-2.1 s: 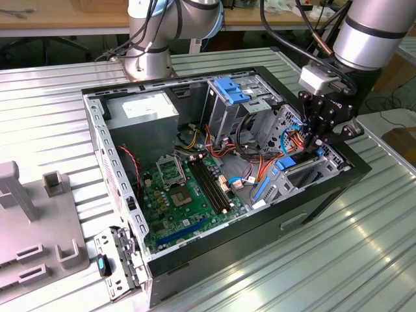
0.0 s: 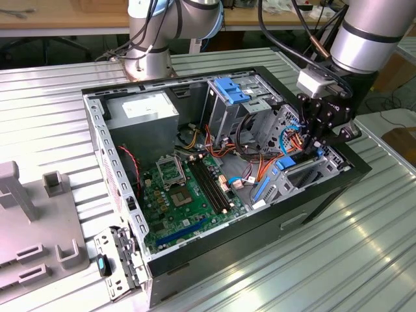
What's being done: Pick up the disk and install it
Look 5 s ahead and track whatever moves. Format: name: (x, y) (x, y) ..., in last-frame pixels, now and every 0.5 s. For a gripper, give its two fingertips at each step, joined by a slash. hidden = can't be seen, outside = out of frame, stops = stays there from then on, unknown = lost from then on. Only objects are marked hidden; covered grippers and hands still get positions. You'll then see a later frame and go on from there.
gripper: (308, 146)/(311, 148) (308, 146)/(310, 149) (309, 142)/(314, 147) (310, 143)/(313, 145) (312, 144)/(312, 144) (312, 144)/(312, 144) (317, 136)/(317, 136) (319, 131)/(319, 131) (314, 129)/(314, 129) (309, 123)/(309, 123) (308, 119)/(309, 120)

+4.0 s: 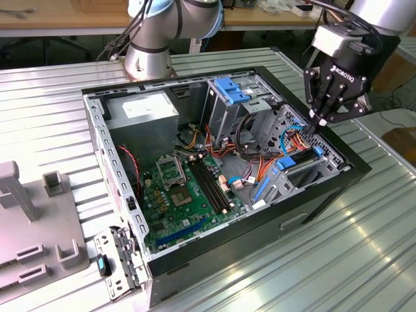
gripper: (314, 129)/(314, 129) (309, 123)/(309, 123) (308, 119)/(309, 120) (309, 120)/(309, 120) (306, 120)/(311, 123) (302, 119)/(318, 129) (300, 117)/(316, 125) (301, 120)/(317, 128) (300, 123)/(316, 130) (304, 127)/(312, 130) (307, 128)/(310, 129)

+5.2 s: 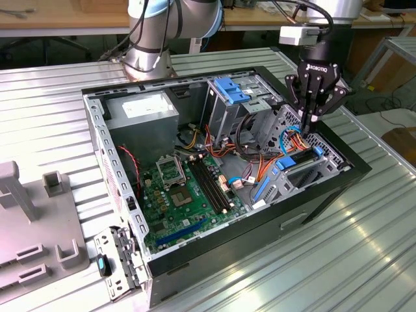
gripper: (307, 129)/(310, 130) (304, 131)/(306, 132) (306, 136)/(309, 137) (309, 141)/(312, 143) (309, 143)/(311, 144) (305, 142)/(308, 144) (304, 142)/(306, 144) stops

